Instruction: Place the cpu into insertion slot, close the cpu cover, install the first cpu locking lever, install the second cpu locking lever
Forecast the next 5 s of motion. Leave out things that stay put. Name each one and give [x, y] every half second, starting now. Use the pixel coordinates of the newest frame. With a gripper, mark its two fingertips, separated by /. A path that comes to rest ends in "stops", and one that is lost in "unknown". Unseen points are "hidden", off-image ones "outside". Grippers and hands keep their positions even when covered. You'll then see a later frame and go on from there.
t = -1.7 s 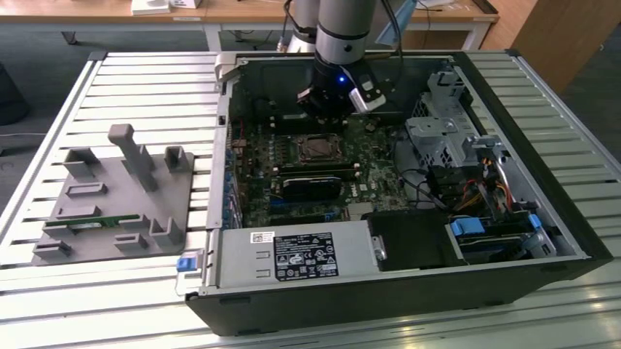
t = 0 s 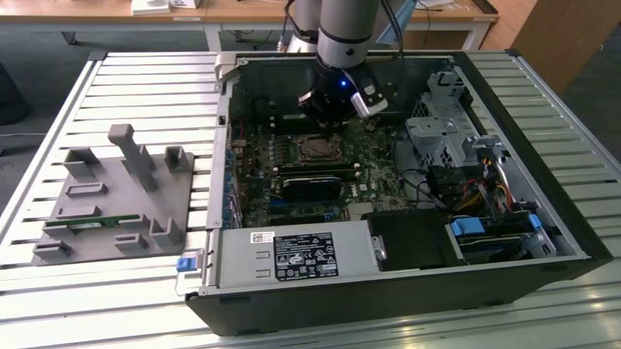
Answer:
gripper: [326, 139]/[326, 139] [326, 141]/[326, 141] [327, 142]/[327, 142] [327, 140]/[327, 140] [328, 135]/[328, 135] [329, 126]/[329, 126] [329, 127]/[329, 127] [331, 133]/[330, 133] [331, 134]/[330, 134] [331, 137]/[331, 137] [331, 140]/[331, 140]

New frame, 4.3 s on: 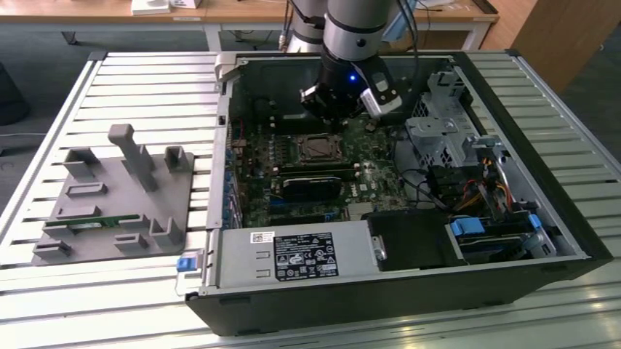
gripper: [331, 136]/[331, 136] [331, 139]/[331, 139] [331, 142]/[331, 142] [331, 144]/[331, 144] [332, 149]/[332, 149] [331, 150]/[331, 150] [327, 152]/[327, 152] [327, 155]/[327, 155] [321, 157]/[320, 157] [317, 159]/[317, 159] [316, 161]/[316, 161]

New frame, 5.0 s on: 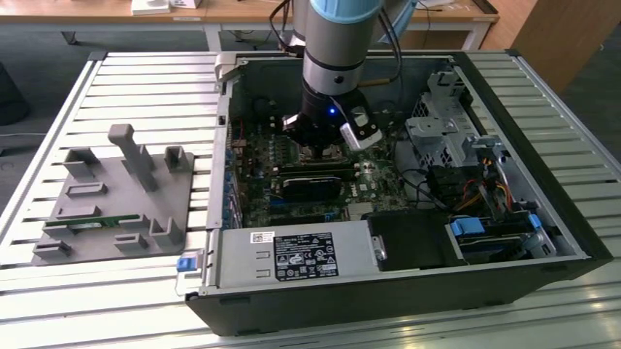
gripper: [316, 161]/[316, 161] [316, 162]/[315, 162] [312, 162]/[312, 162] [311, 164]/[311, 164] [308, 165]/[308, 165] [307, 165]/[307, 165] [307, 168]/[307, 168] stops

